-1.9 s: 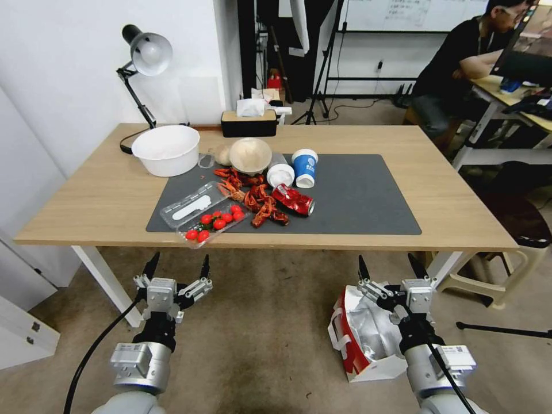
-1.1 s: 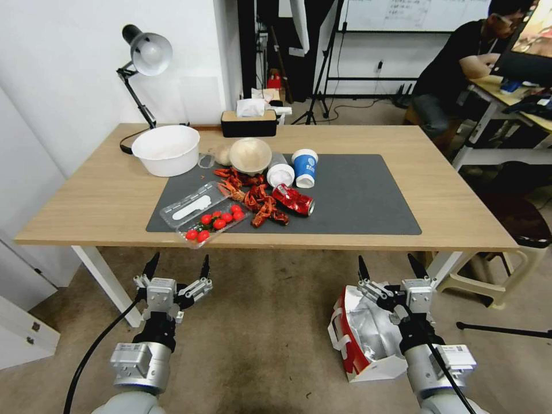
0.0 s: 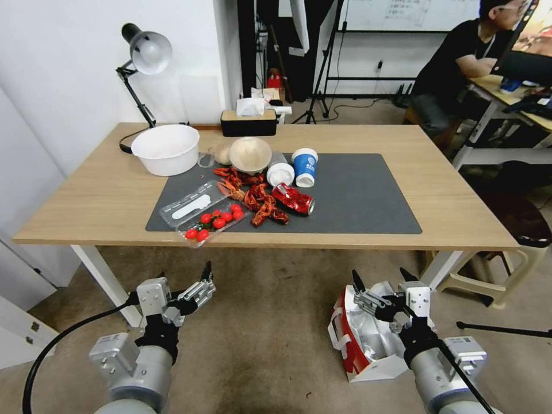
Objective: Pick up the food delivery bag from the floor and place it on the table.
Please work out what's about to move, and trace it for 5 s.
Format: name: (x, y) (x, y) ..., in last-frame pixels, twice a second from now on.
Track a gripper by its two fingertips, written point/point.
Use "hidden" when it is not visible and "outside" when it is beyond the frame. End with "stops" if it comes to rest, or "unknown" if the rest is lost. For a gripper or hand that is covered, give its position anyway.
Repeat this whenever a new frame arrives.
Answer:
red and white food delivery bag: (369, 333) (371, 330) (373, 329) (375, 327) (377, 326) (379, 323) (381, 322) (384, 319) (386, 317) (389, 315) (392, 312)

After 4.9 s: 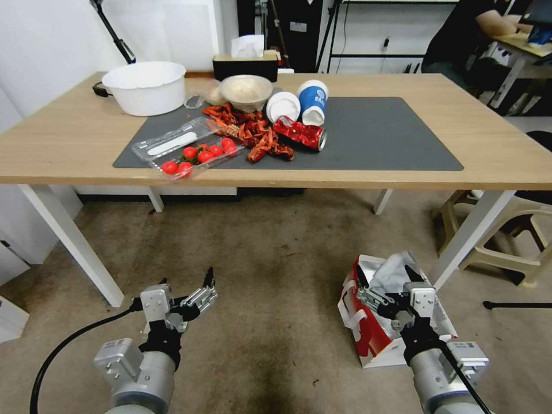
red and white food delivery bag: (392, 312) (394, 310) (397, 307) (401, 304) (404, 301) (407, 298) (410, 295) (411, 293) stops
robot's right gripper: (406, 267)/(359, 267) (406, 268)/(359, 268) (406, 268)/(360, 268) (407, 268)/(360, 268) (408, 267)/(361, 267) (409, 267)/(361, 267) (409, 268)/(362, 268) (410, 269)/(363, 269) (412, 270)/(365, 270) (440, 241)/(396, 250) (469, 218)/(428, 228)

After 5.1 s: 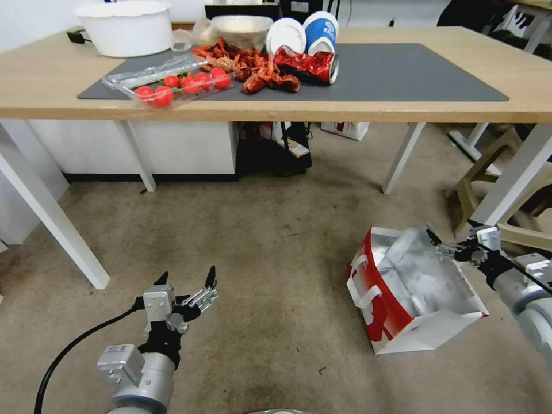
red and white food delivery bag: (412, 292) (412, 292) (412, 292) (412, 292) (411, 292) (408, 292) (409, 292) (400, 305) (386, 329) (382, 339) (377, 349)
robot's left gripper: (170, 273)/(215, 267) (170, 276)/(214, 269) (168, 277)/(212, 269) (167, 280)/(211, 272) (167, 281)/(211, 273) (166, 282)/(210, 274) (165, 282)/(210, 274) (164, 284)/(209, 275) (160, 284)/(205, 274) stops
robot's right gripper: (468, 222)/(428, 231) (460, 230)/(424, 239) (450, 229)/(416, 236) (442, 244)/(411, 251) (431, 246)/(417, 249) (416, 244)/(416, 244) (407, 226)/(407, 226) (399, 239)/(399, 239) (394, 250)/(394, 250) (391, 256)/(391, 256) (387, 268)/(387, 268)

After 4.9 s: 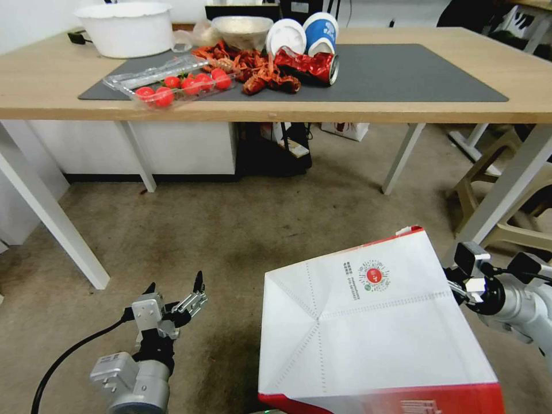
red and white food delivery bag: (377, 348) (376, 353) (375, 358) (374, 362) stops
robot's right gripper: (388, 265)/(388, 265) (383, 274)/(383, 274) stops

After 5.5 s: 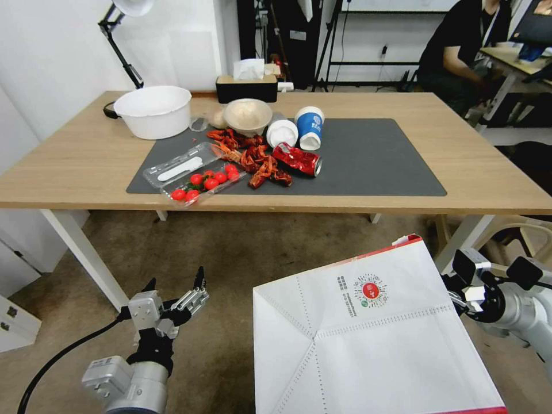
red and white food delivery bag: (373, 362) (373, 362) (373, 362) (373, 363) (373, 363) (373, 363) (373, 363) (373, 363) (381, 313) (390, 262) (398, 211)
robot's right gripper: (384, 276)/(384, 277) (384, 276)/(384, 276) (383, 276)/(383, 276) (382, 277)/(383, 277) (382, 277)/(383, 277) (383, 276)/(383, 276) (382, 277)/(382, 277) (382, 276)/(382, 276) (382, 274)/(382, 274) (400, 241)/(400, 241) (447, 126)/(447, 126)

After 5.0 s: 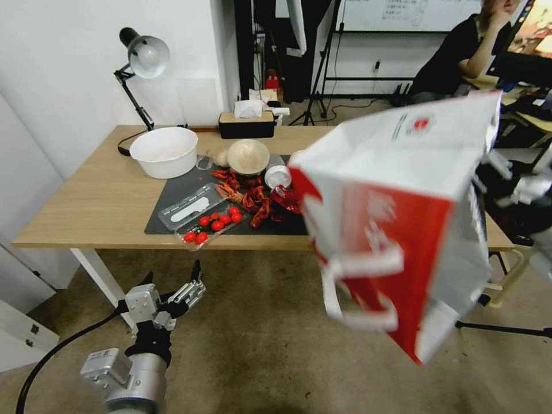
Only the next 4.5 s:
red and white food delivery bag: (398, 211) (416, 183) (428, 166) (430, 167) (430, 167) (428, 166) (426, 166) (411, 161) (404, 160) (404, 160)
robot's right gripper: (447, 126)/(447, 126) (477, 96)/(477, 96) (486, 106)/(486, 106) (494, 119)/(494, 119) (486, 128)/(486, 128) (489, 124)/(489, 124) (489, 125)/(486, 122) (494, 122)/(475, 107) (495, 128)/(465, 109) (493, 120)/(458, 108)

